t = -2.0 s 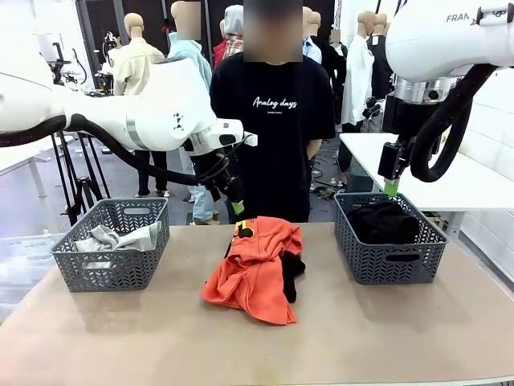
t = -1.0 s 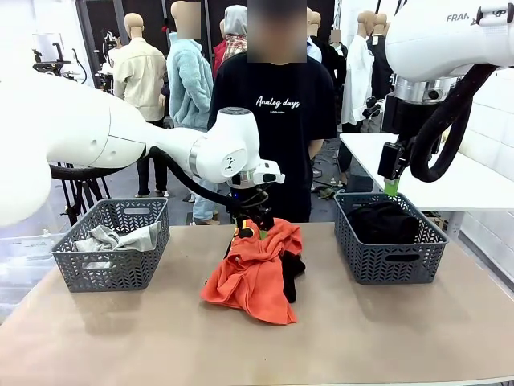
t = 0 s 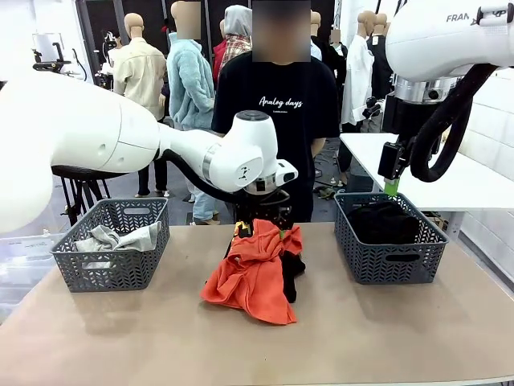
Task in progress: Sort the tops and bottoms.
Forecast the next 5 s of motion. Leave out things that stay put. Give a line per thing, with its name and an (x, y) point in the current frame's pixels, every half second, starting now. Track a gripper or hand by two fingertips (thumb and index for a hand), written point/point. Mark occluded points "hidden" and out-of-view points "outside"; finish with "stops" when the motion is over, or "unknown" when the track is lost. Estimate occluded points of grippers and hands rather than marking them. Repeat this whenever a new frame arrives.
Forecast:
orange top: (255, 269) (255, 269) (255, 269) (255, 269) (255, 269) (255, 265) (256, 256) (257, 246) (254, 244) (239, 216) (235, 180)
robot's left gripper: (282, 238)/(253, 232) (277, 249)/(249, 243) (284, 245)/(255, 242) (281, 250)/(255, 247) (272, 251)/(260, 250) (267, 249)/(264, 249) (267, 248)/(263, 248) (261, 208)/(257, 208) (251, 190)/(247, 189) (242, 174)/(238, 174) (224, 99)/(219, 98)

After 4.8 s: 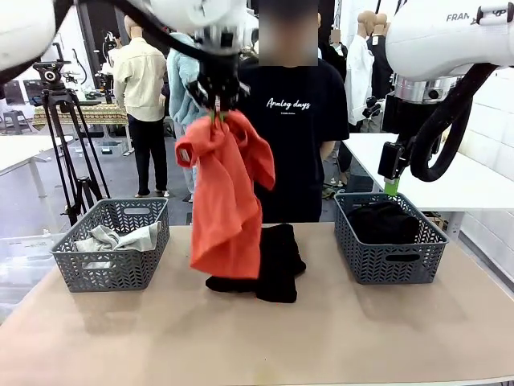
orange top: (226, 188) (247, 167) (242, 162) stops
hand on the left: outside outside outside outside outside (215, 216)/(211, 220) (145, 157)/(147, 165) (126, 159)/(126, 180) stops
robot's left gripper: (221, 120)/(216, 120) (238, 100)/(233, 99) (235, 97)/(231, 96) stops

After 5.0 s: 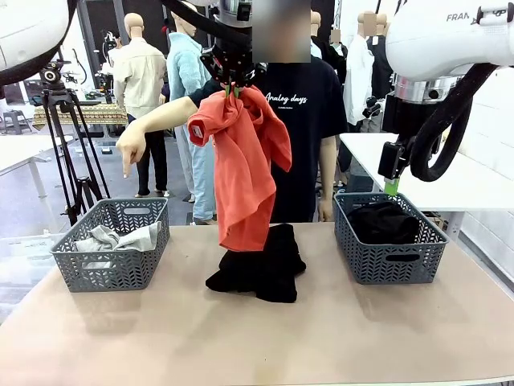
orange top: (243, 162) (186, 137) (141, 133) (149, 143) (117, 165) (114, 184) (114, 200) (112, 214) (112, 228) (113, 230) (117, 236)
hand on the left: (124, 157)/(126, 177) (124, 156)/(126, 177) (124, 156)/(126, 175) (141, 161)/(144, 178) (181, 175)/(187, 186) (228, 204)/(228, 211) outside outside outside outside outside
robot's left gripper: (235, 97)/(230, 96) (167, 58)/(161, 57) (126, 62)/(120, 61) (121, 78)/(115, 76) (88, 105)/(82, 104) (93, 133)/(88, 132) (94, 132)/(89, 131) (97, 175)/(93, 174) (104, 209)/(100, 209) (110, 215)/(105, 215) (122, 236)/(118, 236)

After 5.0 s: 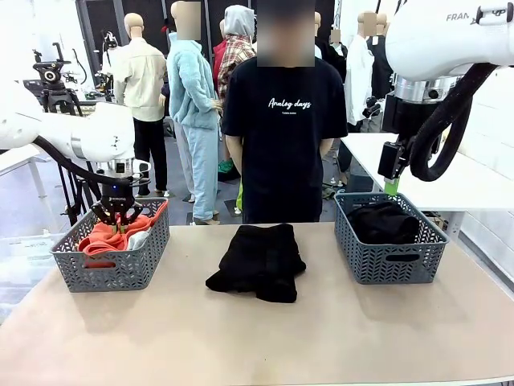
robot's left gripper: (122, 236)/(118, 236) (125, 229)/(112, 228) (130, 215)/(102, 216) (135, 214)/(102, 215) (135, 214)/(102, 215) (135, 214)/(102, 215) (133, 183)/(101, 179) (134, 171)/(102, 166) (156, 177)/(131, 167) (135, 204)/(118, 189) (135, 205)/(118, 190)
robot's right gripper: (420, 178)/(392, 193) (420, 178)/(392, 193) (420, 178)/(392, 193) (420, 178)/(392, 193) (420, 178)/(392, 193) (420, 178)/(392, 193) (420, 178)/(392, 193) (420, 178)/(392, 193) (419, 178)/(392, 193) (419, 178)/(392, 193) (407, 174)/(382, 189)

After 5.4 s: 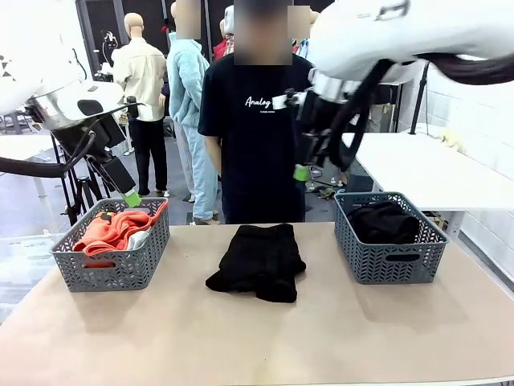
robot's right gripper: (318, 169)/(298, 179) (288, 189)/(271, 197) (289, 179)/(270, 188) (264, 213)/(238, 224) (267, 219)/(240, 231) (274, 227)/(244, 234) (286, 250)/(255, 254) (293, 255)/(263, 261) (287, 262)/(257, 267) (281, 265)/(259, 269) (272, 270)/(266, 271)

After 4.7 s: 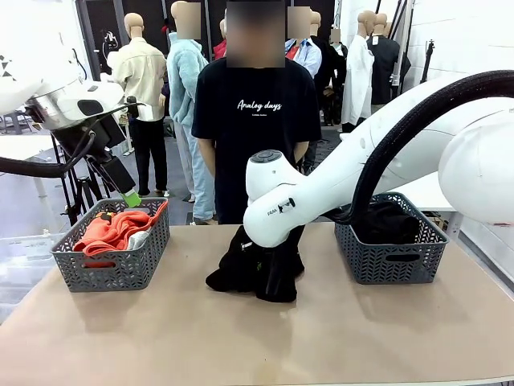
black shorts: (260, 265) (260, 265) (260, 266) (261, 261) (268, 253) (274, 251) (270, 232) (262, 199) (255, 166) (257, 168) (260, 170)
robot's right gripper: (276, 268)/(261, 271) (271, 270)/(268, 270) (272, 269)/(269, 270) (267, 255)/(264, 255) (277, 193)/(273, 193) (277, 197)/(274, 197) (293, 138)/(289, 138) (282, 73)/(278, 73) (269, 49)/(265, 50) (270, 60)/(267, 60) (271, 59)/(267, 60)

